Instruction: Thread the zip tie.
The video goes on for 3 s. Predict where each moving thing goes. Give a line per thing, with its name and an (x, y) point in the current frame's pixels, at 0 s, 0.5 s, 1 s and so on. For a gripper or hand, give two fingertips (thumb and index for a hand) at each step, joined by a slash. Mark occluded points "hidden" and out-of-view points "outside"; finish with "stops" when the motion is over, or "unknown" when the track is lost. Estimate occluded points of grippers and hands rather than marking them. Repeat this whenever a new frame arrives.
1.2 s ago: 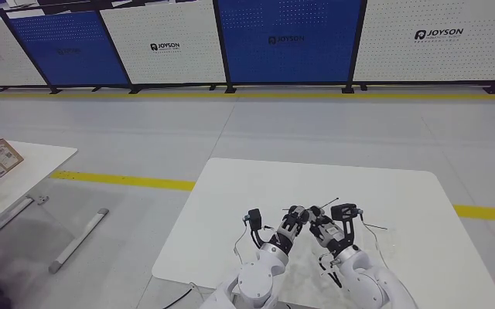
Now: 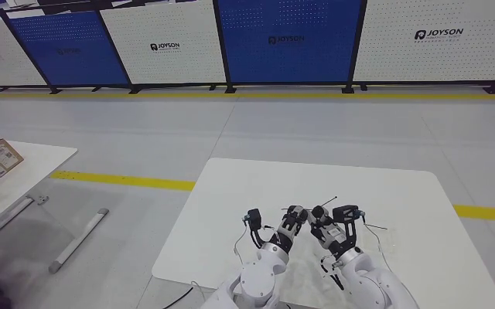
black zip tie: (310, 207) (310, 207) (309, 207) (309, 207) (304, 203) (297, 199) (284, 194)
robot's left gripper: (301, 205)/(301, 205) (303, 206)/(303, 206) (305, 206)/(305, 205) (306, 203)/(306, 203) (303, 197)/(302, 197) (300, 195)/(300, 195) (277, 190)/(277, 190)
robot's right gripper: (303, 211)/(313, 209) (306, 209)/(311, 208) (309, 208)/(309, 208) (308, 209)/(309, 209) (308, 210)/(309, 210) (308, 210)/(308, 210) (352, 206)/(371, 206)

